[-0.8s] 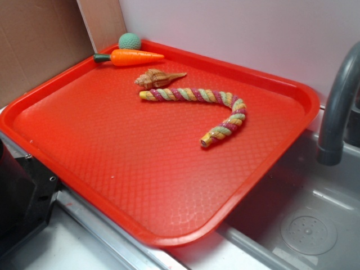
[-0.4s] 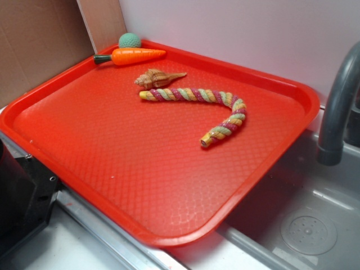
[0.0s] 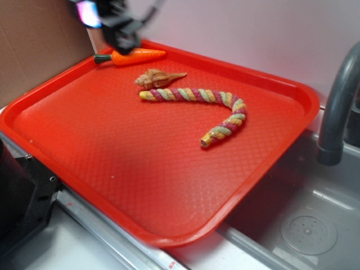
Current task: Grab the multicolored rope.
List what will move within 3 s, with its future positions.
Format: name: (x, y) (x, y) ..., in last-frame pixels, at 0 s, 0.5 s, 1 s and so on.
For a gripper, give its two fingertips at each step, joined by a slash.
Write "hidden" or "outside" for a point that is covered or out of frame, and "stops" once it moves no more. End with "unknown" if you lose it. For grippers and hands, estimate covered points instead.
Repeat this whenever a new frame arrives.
multicolored twisted rope: (206, 105) (206, 105) (206, 105) (206, 105) (206, 105) (175, 91) (145, 78)
robot's right gripper: (86, 22)/(113, 39) (164, 68)/(210, 70) (163, 68)/(210, 69) (178, 72)/(225, 74) (207, 100)/(250, 109) (225, 107)/(257, 115) (182, 90)/(200, 94)

